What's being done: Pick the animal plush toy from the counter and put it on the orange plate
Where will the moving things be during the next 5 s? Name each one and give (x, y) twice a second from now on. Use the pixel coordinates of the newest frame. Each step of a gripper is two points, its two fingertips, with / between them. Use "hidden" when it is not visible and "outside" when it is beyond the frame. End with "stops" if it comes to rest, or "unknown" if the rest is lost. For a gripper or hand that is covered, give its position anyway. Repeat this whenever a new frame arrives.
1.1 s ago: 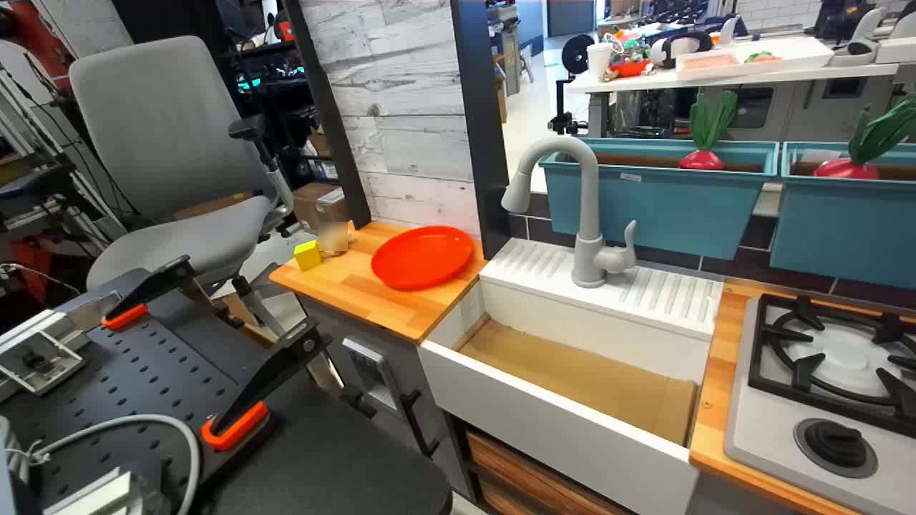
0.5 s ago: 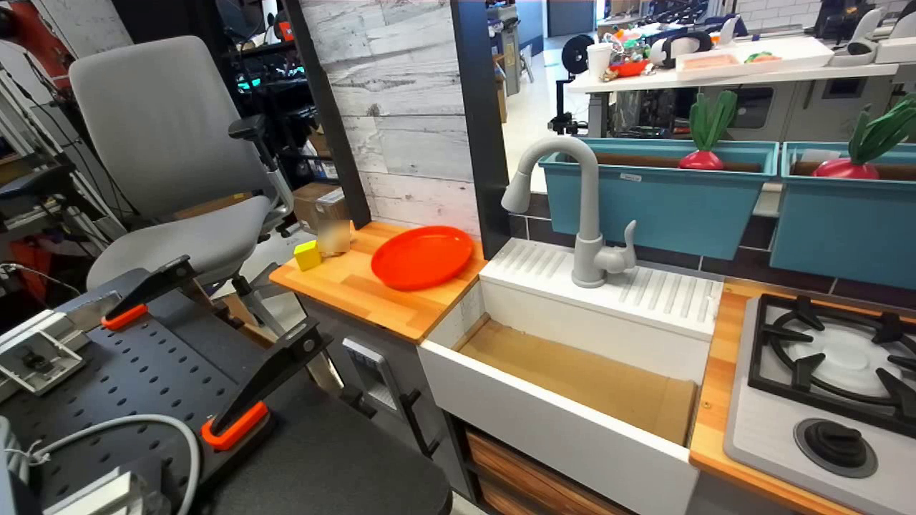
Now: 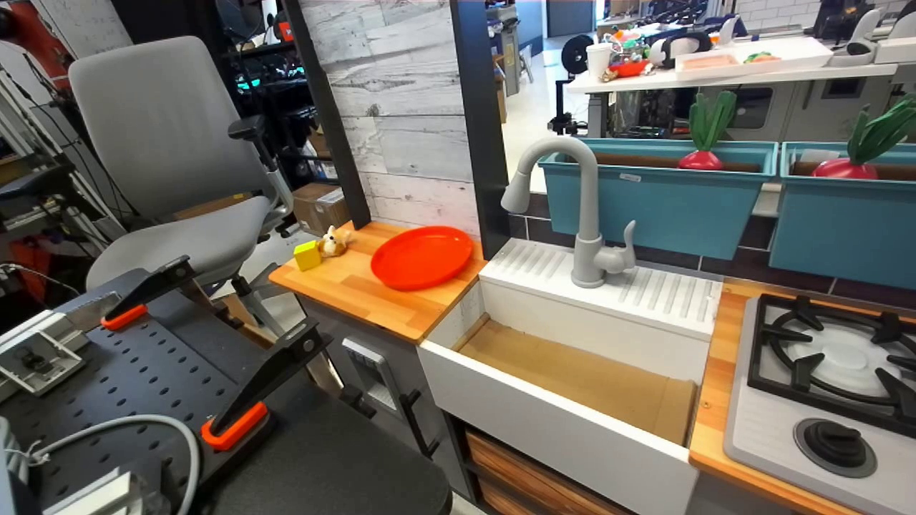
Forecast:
small brown and white plush animal: (335, 242) (335, 242) (335, 242) (335, 242) (335, 242) (335, 242) (335, 242) (334, 242) (334, 230) (347, 219) (384, 228)
gripper: outside (255, 74)/(198, 100) (278, 112)/(223, 131) (305, 146)/(259, 155) (335, 217)/(296, 214) (339, 223)/(304, 218) (349, 234)/(321, 229) (340, 243)/(331, 242) (341, 235)/(336, 235) (346, 216)/(342, 216) (391, 227)/(386, 227)

